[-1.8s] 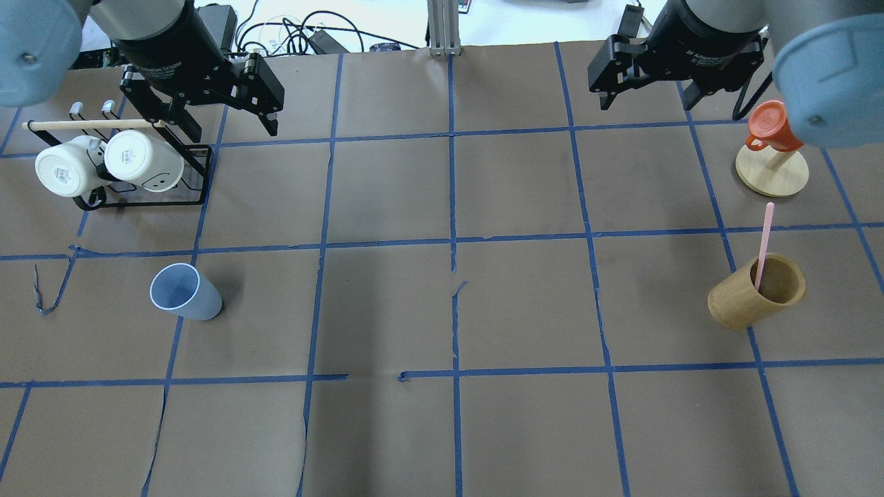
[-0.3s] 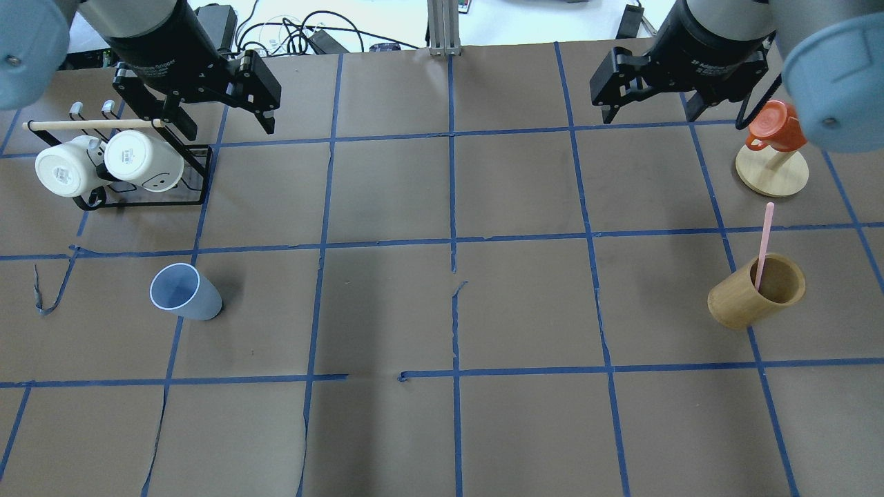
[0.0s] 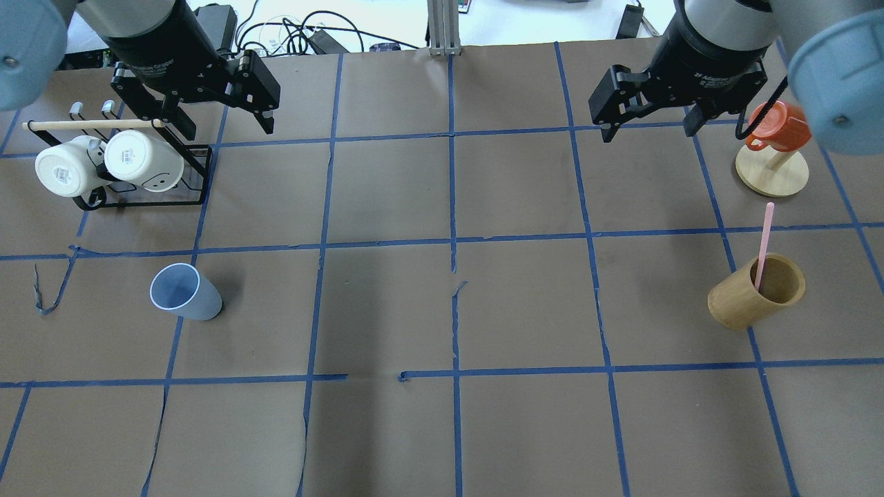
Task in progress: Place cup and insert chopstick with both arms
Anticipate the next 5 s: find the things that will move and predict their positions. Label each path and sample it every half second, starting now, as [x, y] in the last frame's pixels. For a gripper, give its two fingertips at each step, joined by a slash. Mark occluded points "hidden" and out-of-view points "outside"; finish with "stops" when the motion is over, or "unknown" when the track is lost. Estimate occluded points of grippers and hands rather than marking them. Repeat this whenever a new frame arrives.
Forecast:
light blue cup: [186, 293] [186, 293] [186, 293] [186, 293] [186, 293] [186, 293] [186, 293] [186, 297] [194, 285] [292, 243] [388, 205]
robot's left gripper: [197, 135]/[268, 129] [196, 136]/[268, 129] [194, 136]/[266, 128] [186, 135]/[259, 127] [176, 181]/[242, 171] [176, 240]/[233, 235] [173, 287]/[224, 282] [191, 301]/[219, 298] [207, 287]/[209, 287] [307, 231]/[310, 231] [419, 203]/[422, 202]
robot's right gripper: [608, 133]/[684, 129] [611, 138]/[686, 131] [610, 141]/[685, 135] [610, 143]/[685, 137] [610, 143]/[685, 137] [611, 143]/[685, 137] [612, 145]/[686, 139] [612, 147]/[686, 138] [613, 155]/[686, 145] [631, 174]/[703, 162] [715, 191]/[776, 171]

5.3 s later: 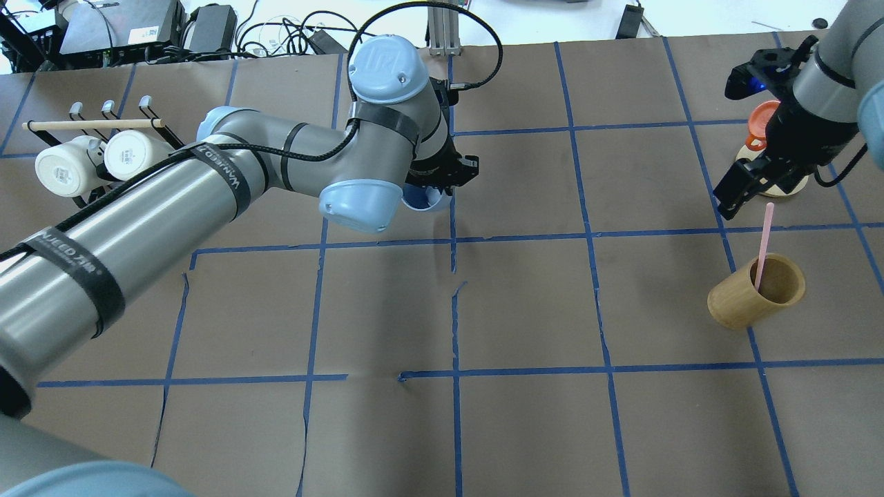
light blue cup: [424, 189] [450, 190] [455, 189] [461, 185] stops
pink chopstick: [761, 258] [761, 258] [761, 258] [762, 258] [762, 258] [764, 259] [768, 262] [774, 262] [782, 210] [702, 154] [553, 122]
robot's left gripper: [445, 189]/[448, 189] [466, 193]/[469, 193] [469, 188]/[475, 188] [457, 164]/[495, 162] [416, 119]/[475, 115] [328, 181]/[395, 175] [250, 184]/[320, 182] [221, 162]/[291, 160] [221, 160]/[290, 158] stops
robot's right gripper: [727, 211]/[782, 187] [748, 220]/[798, 193] [761, 228]/[804, 205] [771, 227]/[797, 213] [766, 226]/[794, 215] [755, 223]/[779, 216] [768, 220]/[774, 218] [781, 216]/[786, 214] [804, 157]/[810, 155] [728, 87]/[735, 86] [536, 70]/[543, 70]

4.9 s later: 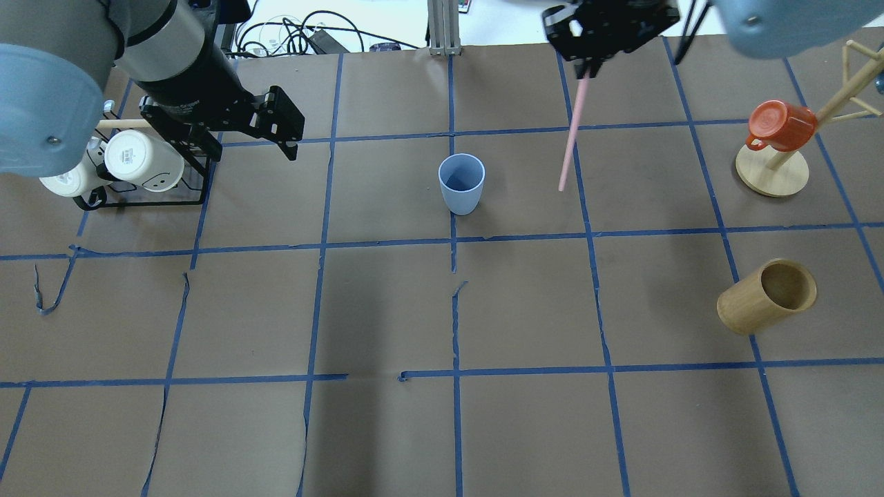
pink chopstick: [575, 127] [502, 108] [468, 103] [464, 115] [461, 136] [460, 152] [468, 150] stops
robot's left gripper: [223, 156]/[292, 154] [218, 152]/[288, 150] [220, 152]/[290, 150] [222, 155]/[291, 153] [219, 154]/[288, 152] [218, 151]/[288, 149] [218, 151]/[288, 149] [214, 150]/[285, 148] [210, 151]/[281, 148] stops
robot's right gripper: [583, 72]/[590, 71] [485, 62]/[491, 62] [470, 61]/[476, 61] [466, 82]/[472, 81] [464, 99]/[469, 99] [457, 120]/[463, 120] [449, 100]/[490, 98] [526, 83]/[590, 75] [642, 145]/[708, 129] [640, 154]/[704, 143] [610, 132]/[677, 121]

